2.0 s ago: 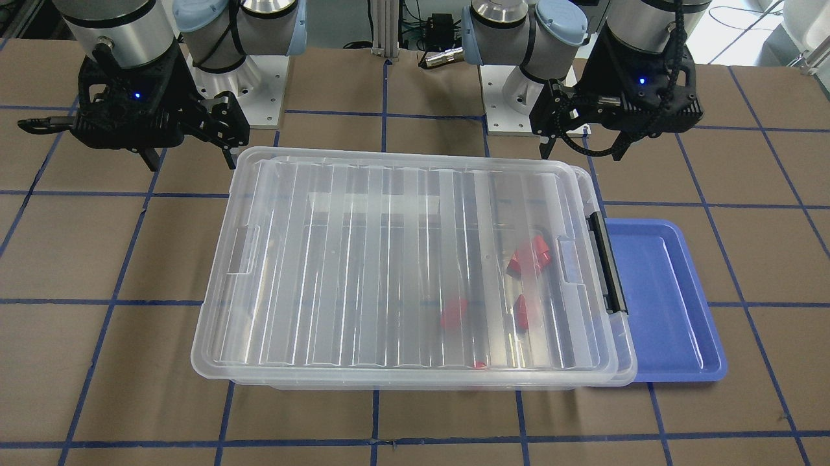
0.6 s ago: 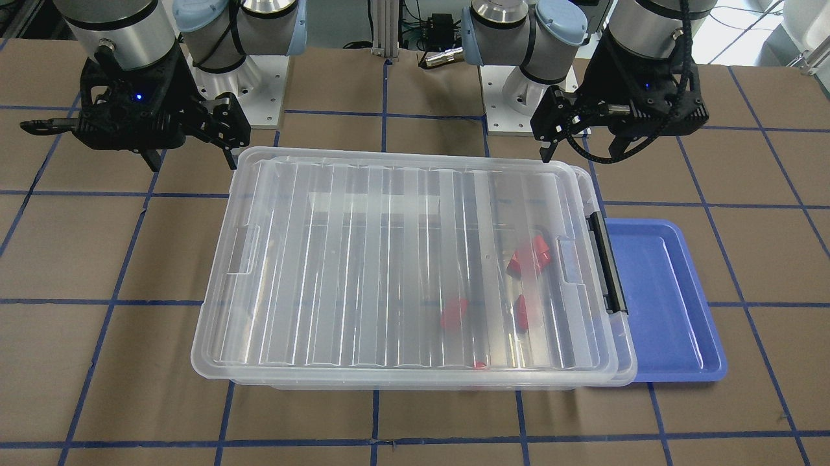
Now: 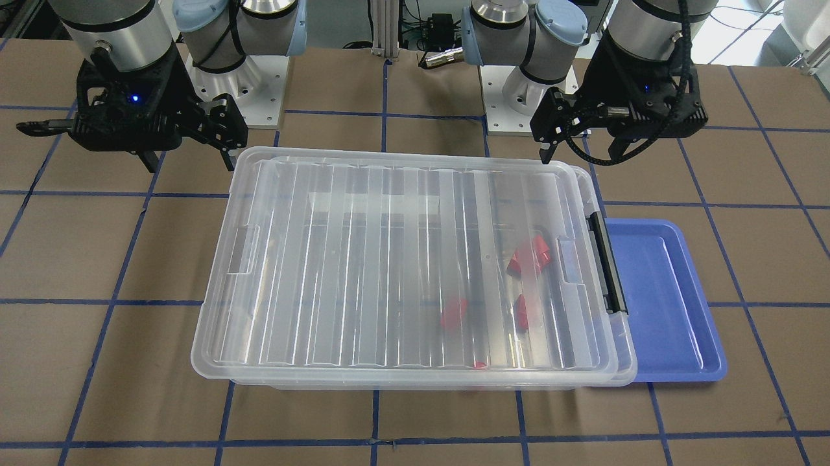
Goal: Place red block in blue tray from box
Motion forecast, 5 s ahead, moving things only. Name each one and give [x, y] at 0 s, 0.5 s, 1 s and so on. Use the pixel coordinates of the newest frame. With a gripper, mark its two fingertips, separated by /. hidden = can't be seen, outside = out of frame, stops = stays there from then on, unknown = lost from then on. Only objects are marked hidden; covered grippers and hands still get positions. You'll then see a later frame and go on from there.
clear plastic box lid: [405, 260] [405, 260] [405, 260] [405, 260] [405, 260] [405, 260] [405, 260] [389, 260] [365, 260] [342, 260] [321, 260]
robot's left gripper: [609, 157]/[546, 159] [609, 158]/[546, 160] [609, 158]/[546, 160] [609, 158]/[546, 160] [609, 158]/[546, 160] [609, 158]/[546, 160] [611, 157]/[548, 159] [611, 165]/[548, 167] [615, 182]/[552, 186] [593, 198]/[536, 200] [581, 227]/[525, 224]
robot's right gripper: [229, 165]/[158, 167] [229, 168]/[159, 169] [233, 184]/[167, 186] [245, 227]/[185, 229] [244, 239]/[185, 240] [234, 241]/[173, 240] [232, 241]/[172, 240] [219, 245]/[159, 242] [193, 247]/[132, 241] [169, 249]/[108, 240] [143, 248]/[81, 238]

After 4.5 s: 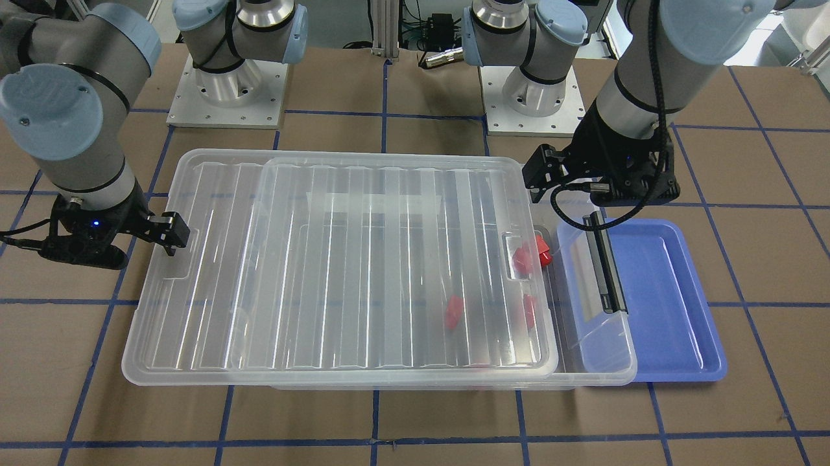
clear plastic box lid: [344, 260] [323, 260] [302, 259] [293, 259] stops
robot's left gripper: [595, 195]/[537, 197] [582, 226]/[525, 224] [578, 235]/[523, 229] [566, 248]/[515, 243] [557, 267]/[508, 264] [552, 289]/[504, 286] [549, 297]/[503, 295] [546, 302]/[501, 300] [546, 308]/[502, 305] [540, 309]/[509, 307] [536, 309]/[519, 309]
robot's right gripper: [171, 249]/[110, 241] [145, 248]/[83, 238] [124, 246]/[60, 234] [112, 244]/[48, 231] [111, 244]/[46, 232] [166, 207]/[92, 207] [204, 178]/[135, 180] [203, 173]/[132, 173] [197, 172]/[125, 171] stops

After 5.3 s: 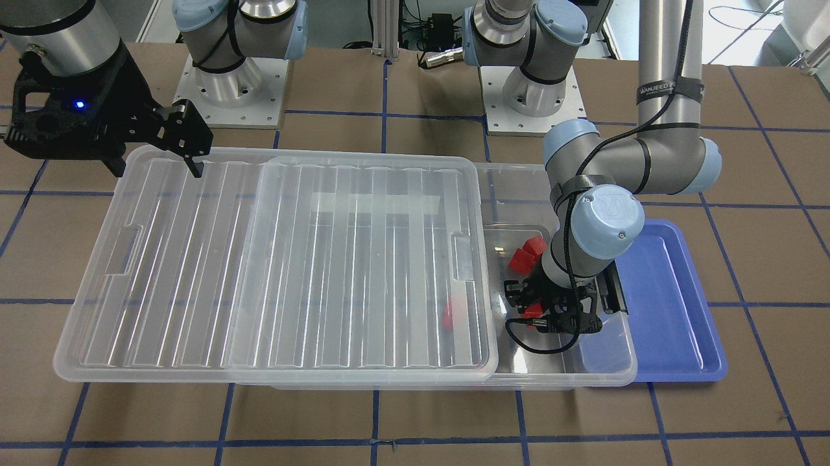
clear plastic box lid: [288, 259] [288, 259] [288, 259] [288, 259] [288, 259] [297, 259] [309, 260] [322, 260] [352, 261] [386, 261] [412, 261]
red block: [533, 307] [553, 293] [580, 290] [614, 296] [647, 301] [654, 303] [649, 304] stops
robot's left gripper: [539, 308]/[521, 308] [554, 294]/[534, 294] [611, 269]/[590, 269] [688, 273]/[669, 272] [671, 297]/[654, 296] [669, 298]/[643, 296] [717, 276]/[665, 276] [666, 223]/[603, 226] [594, 168]/[529, 170] [599, 148]/[535, 150] [605, 151]/[540, 152]
robot's right gripper: [197, 172]/[125, 171] [197, 171]/[126, 171] [195, 171]/[124, 171] [123, 177]/[50, 173] [40, 192]/outside [72, 215]/[12, 217] [103, 229]/[45, 231] [130, 235]/[73, 238] [184, 241]/[126, 243] [220, 243]/[162, 246] [196, 216]/[127, 219]

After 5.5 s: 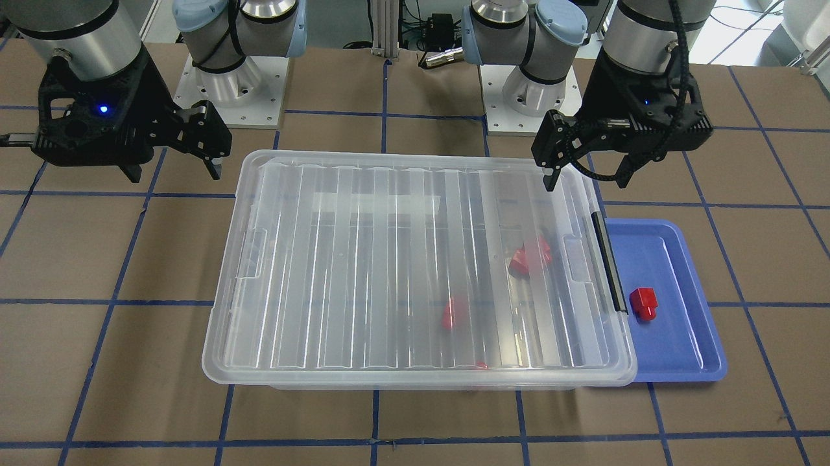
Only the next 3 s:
robot's left gripper: [614, 184]/[549, 187] [608, 201]/[543, 202] [612, 188]/[546, 189] [610, 180]/[545, 181] [609, 176]/[544, 176] [606, 177]/[542, 177] [603, 180]/[539, 180]
robot's right gripper: [214, 174]/[141, 177] [203, 176]/[128, 176] stops

